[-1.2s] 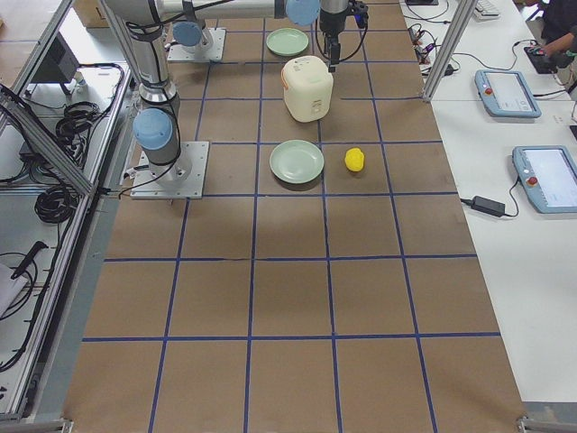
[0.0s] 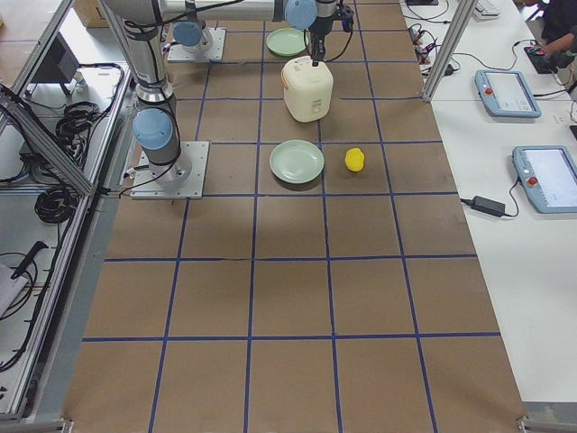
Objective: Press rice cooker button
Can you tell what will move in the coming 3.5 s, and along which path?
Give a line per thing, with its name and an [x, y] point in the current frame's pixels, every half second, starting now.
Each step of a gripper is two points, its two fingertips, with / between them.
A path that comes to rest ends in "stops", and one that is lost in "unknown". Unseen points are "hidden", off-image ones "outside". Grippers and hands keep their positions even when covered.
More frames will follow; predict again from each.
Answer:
cream rice cooker lid: [307, 70] [307, 70] [307, 70] [307, 70] [307, 70] [305, 64] [301, 52] [298, 41]
black robot gripper: [314, 66]/[316, 66] [314, 72]/[317, 72] [314, 77]/[317, 77] [313, 80]/[316, 80] [313, 81]/[316, 81] [318, 78]/[320, 78] [326, 73]/[329, 73] [334, 69]/[337, 69]

